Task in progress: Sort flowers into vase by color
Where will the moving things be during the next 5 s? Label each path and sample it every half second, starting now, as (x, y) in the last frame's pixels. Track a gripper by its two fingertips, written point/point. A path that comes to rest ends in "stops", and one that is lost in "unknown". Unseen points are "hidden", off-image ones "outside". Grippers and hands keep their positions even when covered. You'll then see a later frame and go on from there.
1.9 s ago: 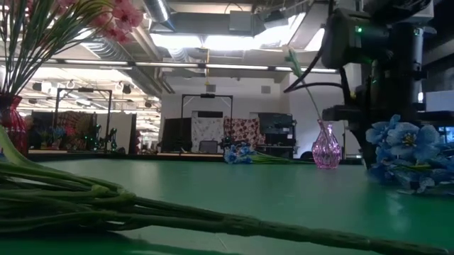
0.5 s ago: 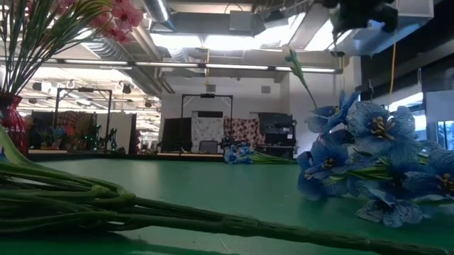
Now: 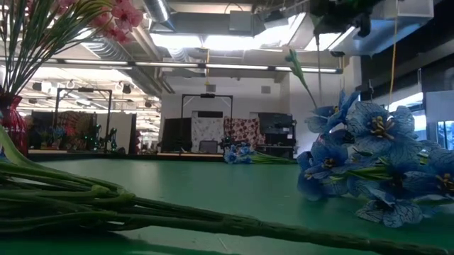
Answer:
small white tulip: (319, 65) (317, 78) (319, 87) (318, 92) (318, 96) stops
right gripper: (314, 28)/(318, 31) (311, 37)/(313, 45) (316, 20)/(316, 50) (341, 20)/(345, 45) (366, 21)/(374, 41) (387, 21)/(397, 37) outside outside (434, 145)/(453, 147) (426, 123)/(453, 129) (410, 113)/(446, 123)

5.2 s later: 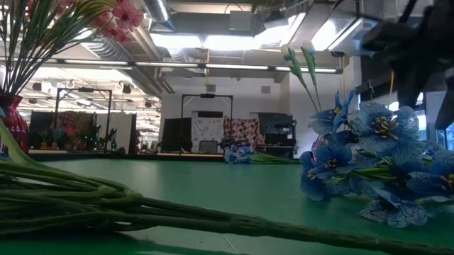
large white tulip: hidden hidden hidden (333, 48) hidden (348, 8) (336, 32) (329, 54) (327, 66) (327, 77) (332, 91)
right gripper: (403, 116)/(441, 127) (389, 174)/(433, 175) outside outside outside outside outside (321, 14)/(324, 18) (321, 25)/(324, 29) (321, 39)/(324, 43) (325, 33)/(331, 41)

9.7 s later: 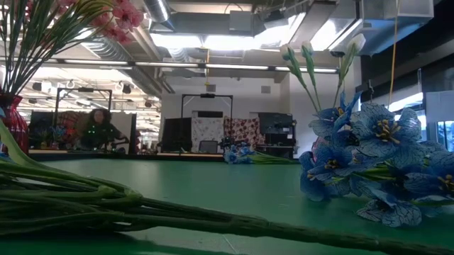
blue flower bunch: (391, 164) (391, 164) (391, 164) (391, 164) (391, 164) (391, 164) (391, 164) (325, 127) (191, 61) (180, 99) (170, 137)
right gripper: outside outside outside outside outside outside outside outside (243, 91)/(250, 102) (245, 80)/(251, 99) (247, 68)/(252, 97)

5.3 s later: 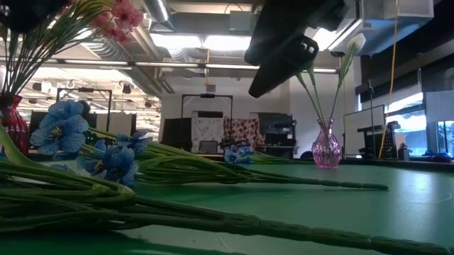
right gripper: (248, 61)/(253, 96) (264, 75)/(266, 104) (285, 39)/(284, 89) (274, 28)/(277, 68) (248, 37)/(256, 58) (239, 36)/(252, 55) (244, 35)/(254, 57) (247, 34)/(254, 57) (240, 17)/(243, 47) outside outside
left gripper: (1, 21)/(21, 32) (19, 187)/(55, 179) (21, 204)/(41, 198) outside outside outside outside outside outside outside outside

